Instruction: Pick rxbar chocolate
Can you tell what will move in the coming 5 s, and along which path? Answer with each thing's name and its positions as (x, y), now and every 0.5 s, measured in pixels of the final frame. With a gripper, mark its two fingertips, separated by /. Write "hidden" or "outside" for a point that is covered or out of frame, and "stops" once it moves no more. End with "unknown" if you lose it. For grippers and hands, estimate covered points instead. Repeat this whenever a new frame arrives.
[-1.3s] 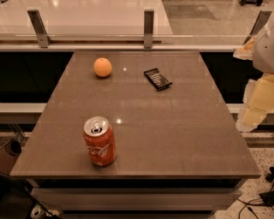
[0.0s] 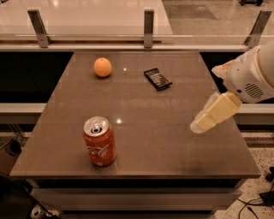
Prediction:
robot gripper: (194, 128)/(213, 70) (182, 117)/(206, 69) (170, 106)/(200, 67) (160, 97)/(193, 65) (153, 90)/(187, 64) (145, 84)/(180, 63) (142, 83)/(177, 63) (142, 85)/(176, 64) (142, 87)/(177, 67) (143, 90)/(177, 70) (145, 89)/(175, 71)

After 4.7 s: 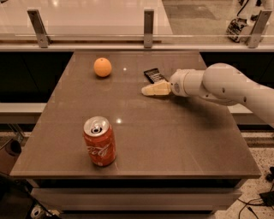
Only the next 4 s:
black rxbar chocolate bar: (158, 79) (157, 79) (157, 79) (157, 79) (158, 79) (158, 76) (159, 74) (158, 68) (155, 53)
robot gripper: (143, 91)/(178, 71) (146, 88)/(173, 72) (148, 85)/(169, 72) (150, 82)/(165, 73) (153, 80)/(163, 74) (154, 78)/(163, 71) (154, 76)/(163, 69) (154, 69)/(163, 62) (153, 55)/(161, 47)

